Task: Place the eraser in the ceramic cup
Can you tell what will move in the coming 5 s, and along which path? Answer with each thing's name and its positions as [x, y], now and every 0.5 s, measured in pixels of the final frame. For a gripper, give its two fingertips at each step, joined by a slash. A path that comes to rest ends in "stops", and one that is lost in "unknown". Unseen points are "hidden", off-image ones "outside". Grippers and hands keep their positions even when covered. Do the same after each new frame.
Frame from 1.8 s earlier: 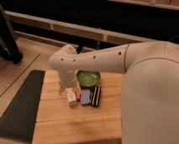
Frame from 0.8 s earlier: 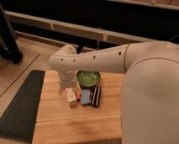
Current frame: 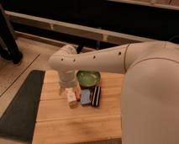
robot's right gripper: [62, 95]/[80, 93] [63, 93]/[80, 91] [70, 81]/[87, 77] [72, 82]/[89, 79] [83, 88]/[99, 85] [86, 90]/[101, 88] [86, 91]/[102, 89] [94, 95]/[109, 92] [96, 94]/[110, 92] [96, 92]/[109, 91] [93, 90]/[105, 89]

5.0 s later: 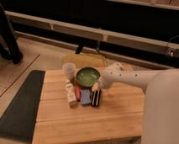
black and white striped eraser: [96, 96] [96, 96] [96, 97] [97, 97] [99, 98] [97, 96] [94, 93] [92, 83] [92, 76] [94, 75] [87, 63]
blue sponge: [86, 97] [86, 97] [86, 96] [88, 95] stops
robot's right gripper: [93, 90]/[105, 89] [91, 92]/[104, 90] [89, 93]/[101, 90] [94, 92]/[100, 90] [97, 92]/[98, 92] [97, 90]/[98, 90] [94, 87]/[95, 87] [90, 78]/[91, 77] [89, 69]/[90, 68] [90, 68]/[91, 68] [84, 58]/[85, 58]

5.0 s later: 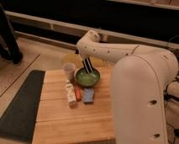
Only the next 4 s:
black and white striped eraser: [87, 63] [72, 57] [67, 57] [64, 56] [63, 57] [63, 58] [63, 59] [65, 61] [68, 68]
robot's right gripper: [84, 58]/[85, 58] [68, 52]/[68, 51] [61, 51]/[61, 50] [61, 50]/[61, 50] [60, 49]/[61, 49] [59, 51]/[60, 51] [58, 56]/[62, 52] [56, 60]/[65, 51] [57, 60]/[66, 51]

